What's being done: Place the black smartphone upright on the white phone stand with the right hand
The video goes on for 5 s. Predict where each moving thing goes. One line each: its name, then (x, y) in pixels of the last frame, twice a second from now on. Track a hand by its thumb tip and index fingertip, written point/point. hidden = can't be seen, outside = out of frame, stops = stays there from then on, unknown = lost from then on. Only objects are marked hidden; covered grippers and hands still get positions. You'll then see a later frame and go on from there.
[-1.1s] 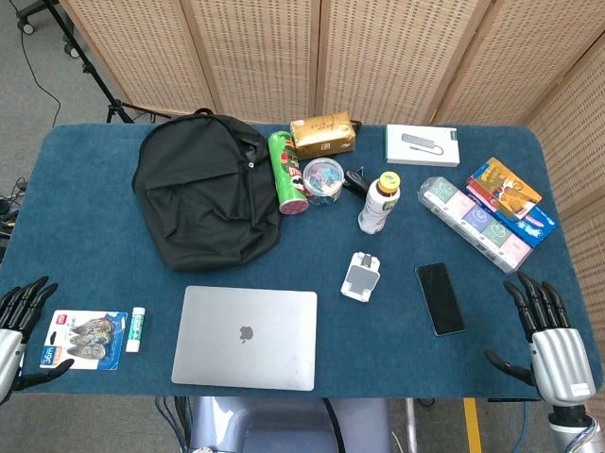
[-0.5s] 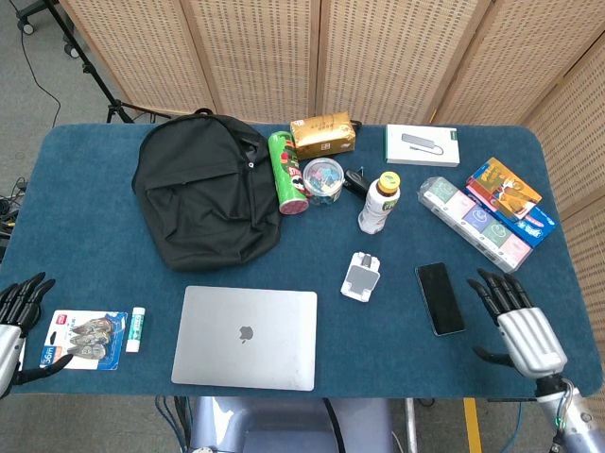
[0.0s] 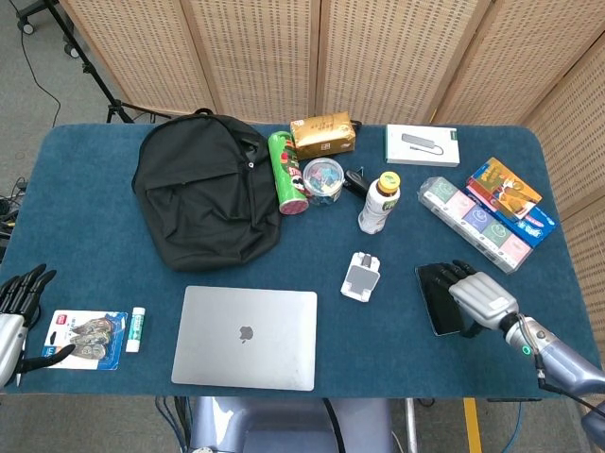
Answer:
black smartphone: (441, 299) (441, 299) (441, 299) (445, 300) (460, 310) (476, 324) (476, 326) (476, 326) (476, 325) (475, 324) (465, 306)
right robot hand: (462, 334)/(433, 277) (449, 316)/(413, 273) (440, 309)/(407, 273) (449, 310)/(419, 272) (478, 317)/(451, 276) (509, 328)/(487, 283) (511, 336)/(485, 290) (500, 348)/(466, 303) (492, 349)/(460, 308) (484, 343)/(460, 308) (475, 322)/(450, 289)

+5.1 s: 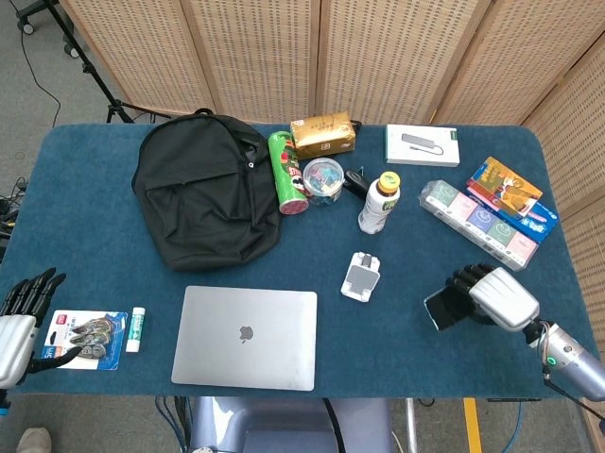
black smartphone: (462, 301) (414, 263) (386, 250) (374, 262) (371, 270) (368, 274) (368, 276) (367, 277) (365, 278) (363, 277) (363, 273)
right robot hand: (473, 317)/(447, 284) (422, 282)/(393, 259) (396, 270)/(359, 251) (389, 274)/(353, 254) (388, 277)/(354, 260) (387, 281)/(354, 264) (387, 283)/(354, 267) (386, 284)/(353, 267) (384, 286)/(351, 268) (381, 285)/(349, 268) (374, 284)/(349, 267)

